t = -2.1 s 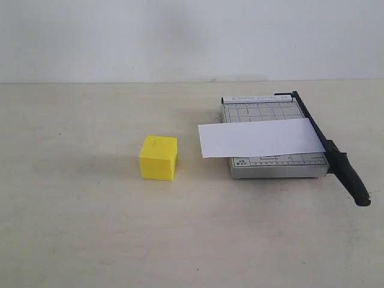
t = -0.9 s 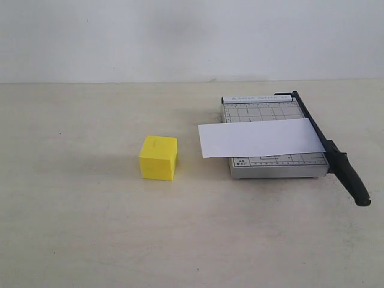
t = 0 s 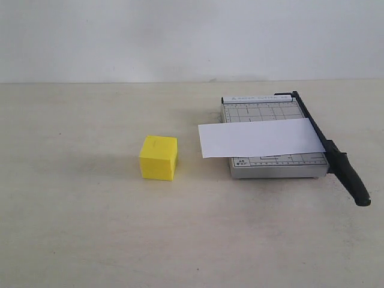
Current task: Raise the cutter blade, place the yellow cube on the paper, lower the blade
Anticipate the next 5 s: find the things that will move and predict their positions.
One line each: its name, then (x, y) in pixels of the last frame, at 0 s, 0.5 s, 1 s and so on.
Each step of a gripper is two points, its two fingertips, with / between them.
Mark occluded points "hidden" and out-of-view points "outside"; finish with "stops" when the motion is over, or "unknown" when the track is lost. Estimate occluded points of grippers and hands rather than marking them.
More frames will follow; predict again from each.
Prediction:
black cutter blade arm: (336, 155) (336, 155) (336, 155) (336, 155) (336, 155) (337, 151) (340, 132) (341, 120) stops
right gripper: outside outside (343, 172)/(380, 172) (342, 178)/(379, 177) (340, 189)/(378, 186) (345, 189)/(364, 188) (353, 161)/(372, 159) (348, 131)/(378, 129) (332, 116)/(382, 113) outside outside

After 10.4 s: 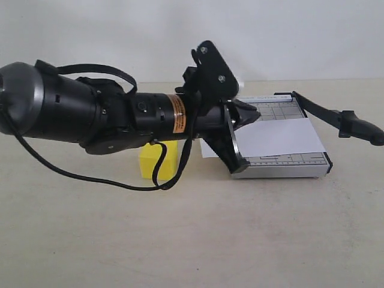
white paper strip: (260, 138) (260, 138) (260, 138) (262, 138) (265, 136) (284, 140) (289, 140) (283, 137) (282, 138) (284, 139) (285, 139)
left gripper: (257, 109)/(260, 115) (240, 119)/(243, 124) (244, 124)/(248, 128) (251, 130)/(256, 134) (259, 132)/(263, 136) (279, 135)/(283, 140) (283, 136)/(287, 140) (277, 133)/(281, 138) (275, 131)/(281, 138) (275, 129)/(283, 140) (276, 125)/(286, 136)

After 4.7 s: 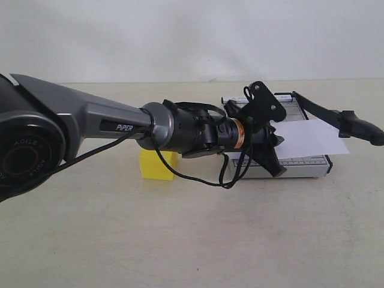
left gripper: (275, 128)/(284, 140) (277, 122)/(287, 132) (280, 114)/(290, 121) (268, 91)/(281, 101) (228, 84)/(244, 96) (179, 94)/(197, 108) outside outside outside outside outside

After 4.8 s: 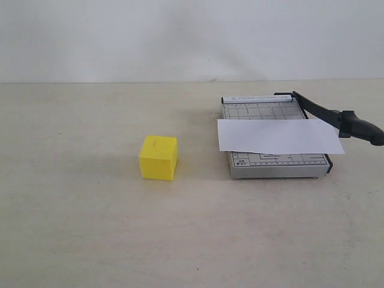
left gripper: outside outside outside outside outside outside (61, 105)/(115, 127) (99, 101)/(160, 116) (113, 111)/(178, 122) (112, 132)/(176, 140) (116, 134)/(178, 142)

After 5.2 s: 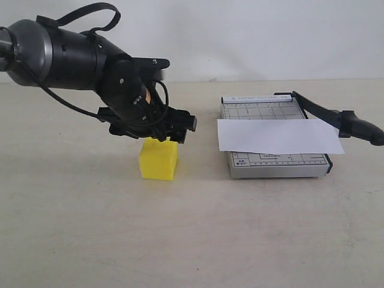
yellow cube: (158, 157) (158, 157) (169, 143) (180, 130) (191, 116) (241, 101) (253, 113) (255, 122) (256, 124) (258, 125) (259, 126)
left gripper: (118, 133)/(179, 141) (119, 146)/(179, 155) (136, 132)/(189, 143) (153, 118)/(199, 130) (170, 104)/(209, 118) (220, 90)/(259, 105) (232, 104)/(271, 118) (235, 114)/(273, 127) (237, 117)/(273, 130) (233, 95)/(274, 108) (229, 66)/(275, 80)

